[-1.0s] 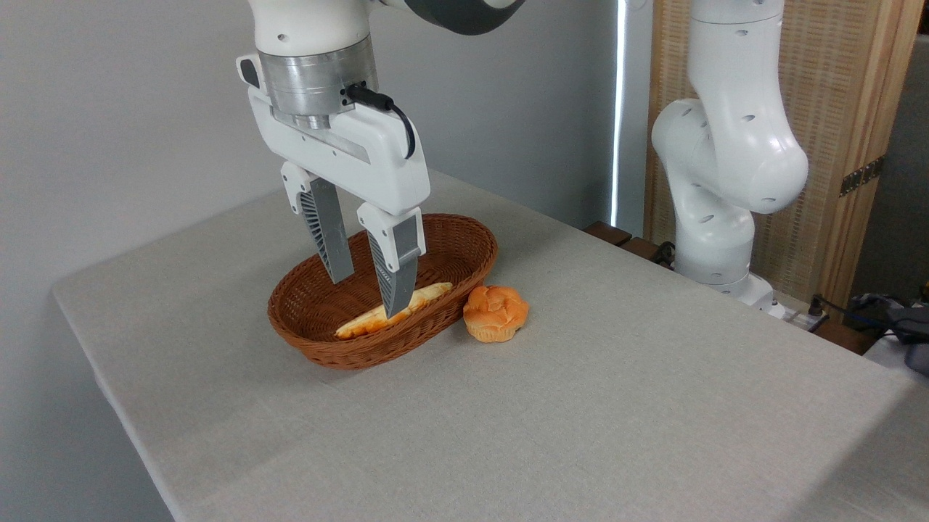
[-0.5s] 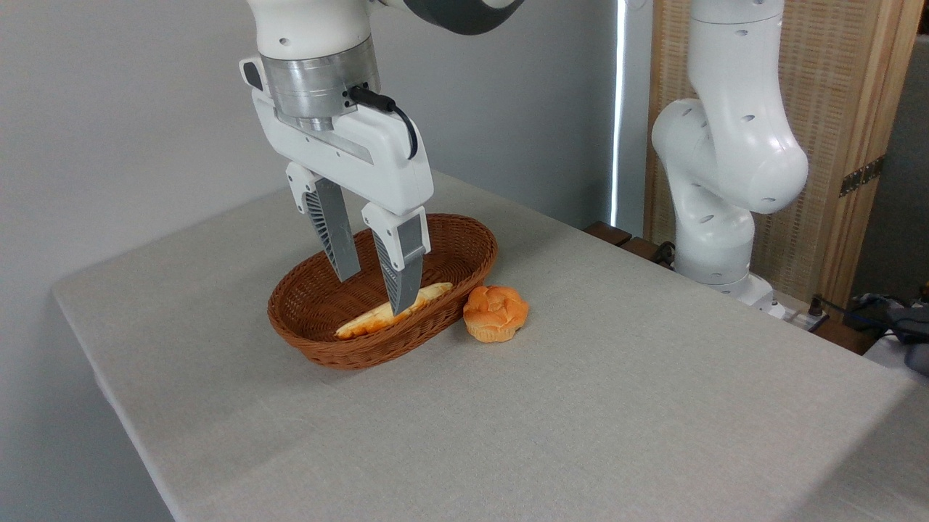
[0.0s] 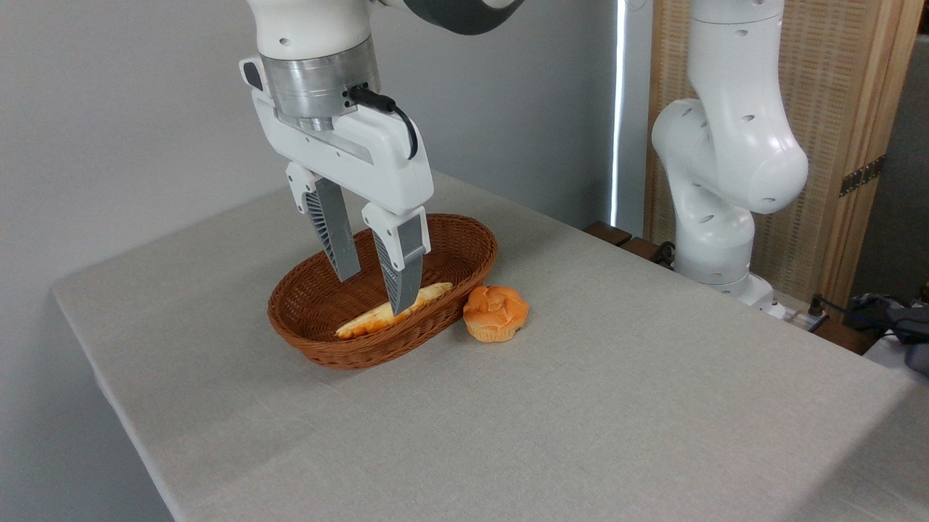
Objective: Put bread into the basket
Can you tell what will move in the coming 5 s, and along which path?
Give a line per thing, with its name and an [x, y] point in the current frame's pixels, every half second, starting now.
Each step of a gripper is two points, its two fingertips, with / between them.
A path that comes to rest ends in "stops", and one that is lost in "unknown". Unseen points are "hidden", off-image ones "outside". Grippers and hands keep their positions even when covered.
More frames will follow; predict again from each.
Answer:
orange muffin-shaped bread: [495, 313] [495, 313] [495, 313] [495, 313] [495, 313] [495, 313] [499, 312] [498, 315] [498, 315] [501, 313] [512, 303]
robot gripper: [399, 313]/[345, 280] [405, 312]/[351, 280] [427, 309]/[408, 273] [470, 296]/[482, 245] [480, 318]/[502, 268] [489, 341]/[523, 291] [493, 339]/[527, 293] [507, 325]/[521, 302] [509, 322]/[520, 305] [514, 318]/[523, 305] [525, 306]/[532, 294]

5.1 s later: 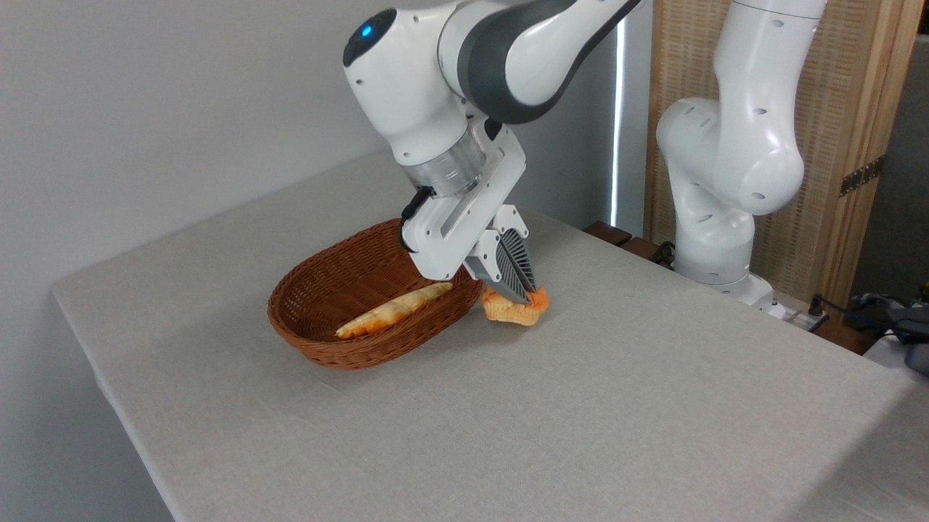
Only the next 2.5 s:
orange muffin-shaped bread: [514, 300] [497, 275] [457, 249] [442, 244] [448, 254] [447, 254]
robot gripper: [527, 303]/[534, 291] [511, 278]/[518, 267] [470, 250]/[478, 240] [453, 250]/[463, 228] [456, 274]/[470, 226] [460, 276]/[461, 236]

